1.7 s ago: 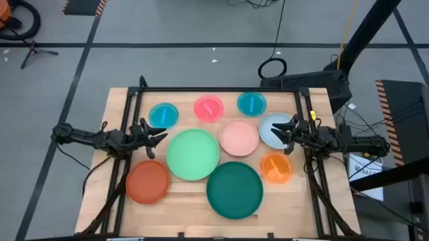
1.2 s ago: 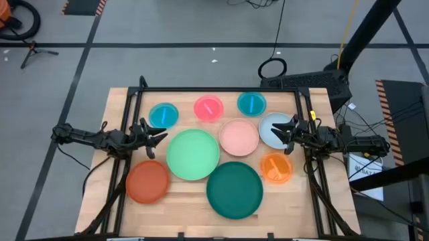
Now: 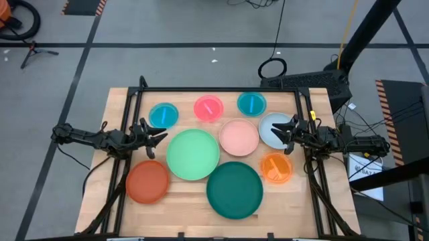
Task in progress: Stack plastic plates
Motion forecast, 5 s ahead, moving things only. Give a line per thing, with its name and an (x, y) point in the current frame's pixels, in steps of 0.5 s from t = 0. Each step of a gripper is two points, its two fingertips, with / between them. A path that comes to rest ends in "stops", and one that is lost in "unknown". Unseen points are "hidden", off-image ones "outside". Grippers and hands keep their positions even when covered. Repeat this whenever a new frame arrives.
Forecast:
robot's left gripper: (167, 130)/(168, 135) (167, 130)/(168, 135) (167, 130)/(168, 135) (167, 130)/(168, 135) (163, 125)/(163, 128) (169, 127)/(169, 129) (188, 130)/(189, 134) (215, 145)/(217, 150) (229, 157)/(230, 162) (233, 162)/(233, 167) (231, 160)/(232, 166)
robot's right gripper: (272, 129)/(273, 125) (272, 129)/(273, 125) (272, 129)/(273, 125) (273, 127)/(274, 122) (277, 124)/(278, 120) (288, 123)/(290, 117) (277, 121)/(279, 114) (273, 123)/(273, 117) (274, 148)/(272, 142) (272, 153)/(269, 148) (272, 153)/(270, 147)

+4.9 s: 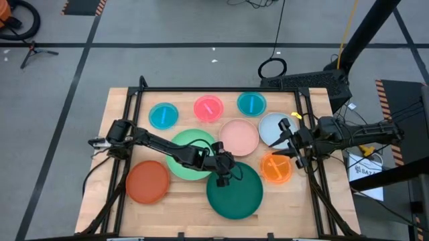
large dark green plate: (235, 190) (235, 190) (235, 190) (235, 190) (235, 190) (235, 189) (236, 191) (237, 192) (240, 192) (236, 182) (209, 159)
robot's left gripper: (232, 161)/(233, 166) (230, 160)/(231, 165) (231, 161)/(231, 162) (230, 155)/(232, 162) (229, 154)/(231, 162) (229, 158)/(231, 166) (229, 162)/(231, 168) (232, 165)/(232, 166) (235, 163)/(235, 163) (232, 156)/(232, 156) (197, 128)/(198, 128)
robot's right gripper: (272, 153)/(270, 147) (272, 153)/(270, 147) (272, 153)/(270, 146) (272, 152)/(270, 146) (267, 139)/(267, 133) stops

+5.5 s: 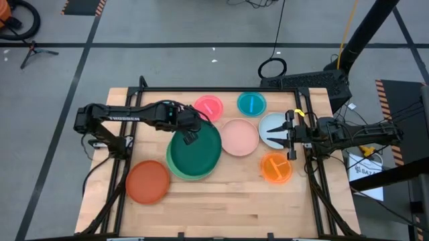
robot's left gripper: (188, 122)/(188, 122) (187, 122)/(188, 124) (189, 128)/(190, 131) (193, 152)/(193, 154) (188, 166)/(188, 169) (188, 164)/(188, 166) (178, 165)/(178, 167) (161, 182)/(162, 184) (162, 191)/(164, 193) (158, 189)/(163, 195) (160, 191)/(165, 197)
robot's right gripper: (267, 138)/(267, 132) (267, 138)/(267, 132) (267, 138)/(267, 132) (267, 138)/(267, 132) (267, 132)/(267, 127) (256, 133)/(257, 128) (242, 143)/(242, 137) stops

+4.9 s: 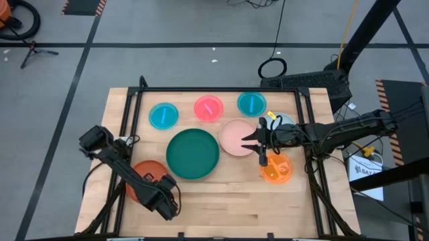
terracotta plate: (147, 182) (148, 183) (148, 183) (148, 184) (155, 195) (162, 206) stops
robot's left gripper: (159, 190)/(164, 196) (160, 191)/(164, 197) (159, 194)/(161, 196) (158, 200)/(159, 202) (159, 212)/(159, 215) (163, 221)/(163, 223) (163, 218)/(163, 220) (175, 215)/(175, 218) (172, 222)/(173, 231) stops

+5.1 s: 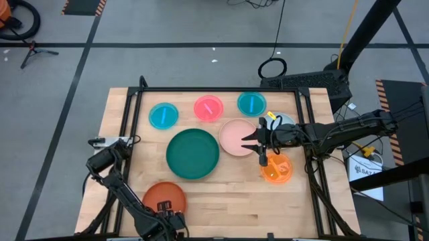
terracotta plate: (164, 204) (164, 202) (166, 199) (171, 195) (178, 192) (186, 183) (197, 166) (196, 154) (193, 147) stops
robot's left gripper: (173, 220)/(174, 231) (173, 216)/(174, 227) (172, 218)/(172, 221) (168, 224)/(168, 224) (170, 219)/(170, 220) (183, 204)/(183, 204) (190, 186)/(190, 186) (190, 174)/(190, 174) (190, 165)/(190, 165) stops

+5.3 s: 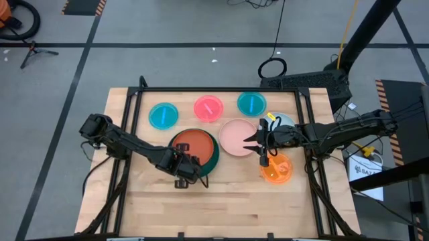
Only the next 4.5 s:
robot's left gripper: (190, 162)/(189, 169) (197, 155)/(194, 162) (202, 137)/(201, 144) (189, 120)/(190, 127) (176, 107)/(178, 114) stops
robot's right gripper: (243, 147)/(244, 141) (242, 143)/(244, 138) (234, 142)/(236, 138) (225, 130)/(228, 126) (234, 152)/(236, 148) (242, 160)/(243, 156) (240, 156)/(242, 152) (236, 152)/(238, 147) stops

